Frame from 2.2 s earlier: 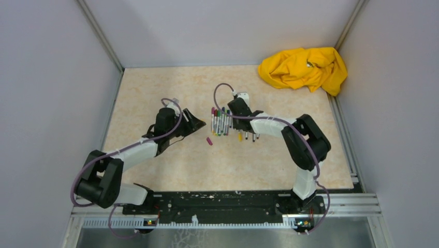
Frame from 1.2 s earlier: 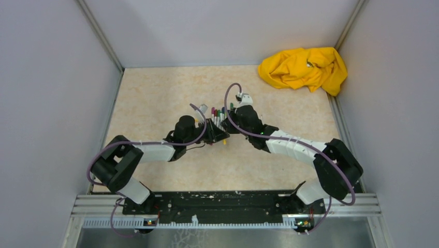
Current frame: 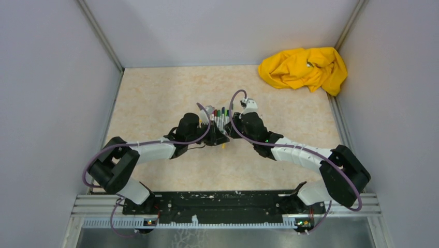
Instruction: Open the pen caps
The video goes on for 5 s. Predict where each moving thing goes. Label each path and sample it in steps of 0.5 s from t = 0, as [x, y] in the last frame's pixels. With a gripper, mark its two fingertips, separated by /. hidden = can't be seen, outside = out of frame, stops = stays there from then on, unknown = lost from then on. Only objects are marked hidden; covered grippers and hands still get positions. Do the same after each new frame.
white pen with yellow tip: [225, 132] [226, 133] [227, 133] [227, 133] [233, 118] [242, 102] [245, 112] [250, 125] [250, 130] stops
yellow pen cap: [223, 145] [224, 145] [225, 146] [225, 146] [225, 147] hidden hidden [196, 137] stops
robot's left gripper: [228, 140]/[229, 140] [229, 141]/[230, 142] [228, 140]/[230, 141] [228, 142]/[229, 143] [230, 142]/[230, 142] [223, 154]/[223, 154] [205, 132]/[206, 132] [193, 131]/[201, 129] [192, 132]/[204, 128] [193, 130]/[205, 126] [193, 128]/[205, 124]
robot's right gripper: [225, 126]/[226, 126] [224, 126]/[226, 126] [223, 125]/[224, 125] [224, 124]/[225, 124] [228, 123]/[228, 123] [243, 75]/[243, 75] [242, 108]/[243, 108] [249, 119]/[249, 119] [251, 124]/[252, 124] [249, 123]/[254, 123] [236, 106]/[240, 106]

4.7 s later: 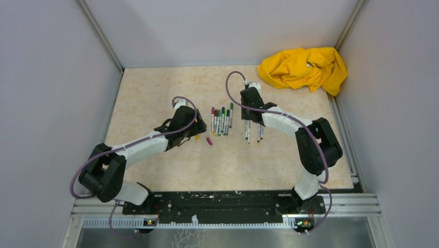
white pen with dark green tip: [231, 116] [231, 116] [231, 116] [233, 116] [234, 116] [237, 124] [233, 130] [228, 136] [224, 140] stops
robot's left gripper: [193, 129]/[205, 125] [194, 128]/[206, 124] [195, 127]/[207, 123] [194, 126]/[206, 122] [194, 127]/[206, 123] [204, 126]/[216, 122] [216, 128]/[225, 123] [220, 125]/[226, 122] [223, 124]/[223, 124] [223, 125]/[224, 125] [220, 124]/[220, 123]
robot's right gripper: [245, 115]/[249, 114] [234, 110]/[238, 110] [231, 114]/[236, 114] [231, 117]/[235, 117] [234, 118]/[234, 118] [238, 128]/[238, 128] [228, 134]/[228, 134] [224, 138]/[224, 138] [223, 139]/[223, 139] stops

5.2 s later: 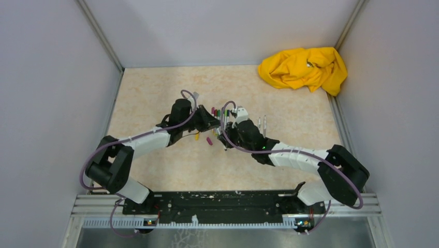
white pen with dark green tip: [224, 139] [230, 154] [236, 146] [242, 136] [246, 128] stops
robot's left gripper: [219, 122]/[220, 122] [203, 106]/[204, 105] [199, 109]/[200, 109] [192, 124]/[195, 123] [192, 127]/[195, 125] [188, 128]/[196, 124] stops
robot's right gripper: [220, 137]/[220, 137] [228, 153]/[228, 153] [239, 137]/[239, 137] [251, 130]/[251, 130] [254, 129]/[255, 129] [252, 129]/[257, 129] [245, 117]/[250, 116] [230, 119]/[235, 118] [228, 123]/[233, 122] [227, 124]/[233, 123] [230, 124]/[230, 124]

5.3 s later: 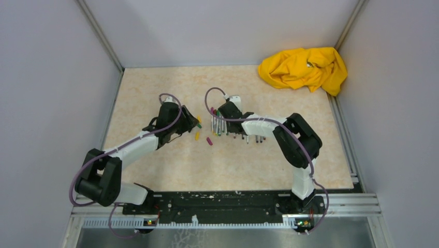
white pen with dark blue tip: [234, 126] [235, 130] [231, 134] [227, 137] [225, 139] [225, 139] [225, 139] [225, 140] [226, 139] [231, 143] [242, 148]
robot's left gripper: [190, 125]/[198, 121] [206, 124]/[214, 121] [217, 124]/[224, 120] [220, 125]/[227, 121] [221, 125]/[226, 122] [223, 123]/[223, 123] [224, 123]/[224, 123] [224, 123]/[224, 123] [223, 123]/[223, 123] [221, 111]/[221, 111] [210, 106]/[210, 106]
robot's right gripper: [233, 127]/[233, 127] [237, 127]/[237, 127] [230, 133]/[230, 133] [226, 136]/[226, 136] [224, 138]/[224, 138] [225, 137]/[225, 137] [224, 138]/[226, 137] [224, 137]/[225, 136] [225, 137]/[225, 137] [230, 139]/[230, 139] [241, 144]/[241, 144]

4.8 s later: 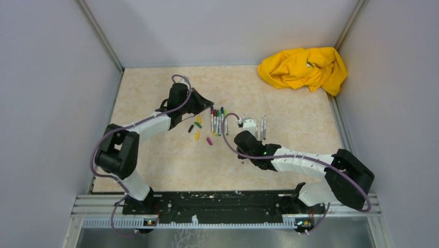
white pen with dark blue tip: [239, 151] [249, 139] [255, 132] stops
dark blue pen cap: [212, 106] [201, 123] [198, 130] [200, 132] stops
robot's left gripper: [212, 103]/[212, 103] [200, 119]/[200, 119] [195, 127]/[197, 126] [194, 129]/[197, 128] [192, 127]/[197, 124] [189, 125]/[200, 120] [189, 124]/[200, 118] [189, 124]/[200, 118] [189, 124]/[200, 118] [197, 121]/[207, 116] [213, 128]/[222, 122]
robot's right gripper: [239, 148]/[239, 148] [251, 134]/[251, 134] [252, 127]/[252, 127] [253, 130]/[254, 130] [248, 125]/[254, 124] [229, 119]/[236, 118] [226, 125]/[232, 123] [224, 125]/[230, 123] [227, 125]/[227, 125] [234, 129]/[234, 129] [226, 130]/[226, 130]

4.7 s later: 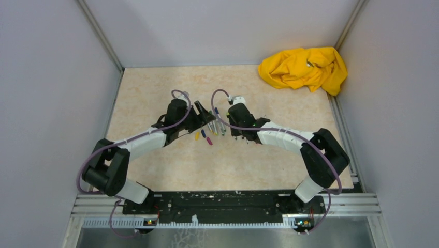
white pen with light green tip: [233, 127] [228, 133] [223, 138] [223, 139] [223, 140] [222, 142] [233, 155] [245, 137] [248, 135] [250, 133] [252, 132]
light green pen cap: [229, 116] hidden hidden hidden hidden hidden [209, 110] [195, 129] hidden hidden hidden
robot's left gripper: [206, 123]/[215, 118] [215, 127]/[224, 121] [218, 124]/[223, 120] [221, 122]/[221, 122] [223, 124]/[224, 124] [223, 125]/[223, 124] [211, 105]/[212, 105] [196, 124]/[197, 124] [192, 131]/[194, 130] [191, 134]/[195, 132] [189, 135]/[196, 131]
robot's right gripper: [233, 129]/[233, 129] [224, 134]/[224, 134] [223, 138]/[223, 138] [222, 139]/[222, 139] [219, 138]/[222, 137] [220, 137]/[220, 137] [232, 151]/[232, 151] [244, 132]/[244, 132] [251, 128]/[252, 128] stops

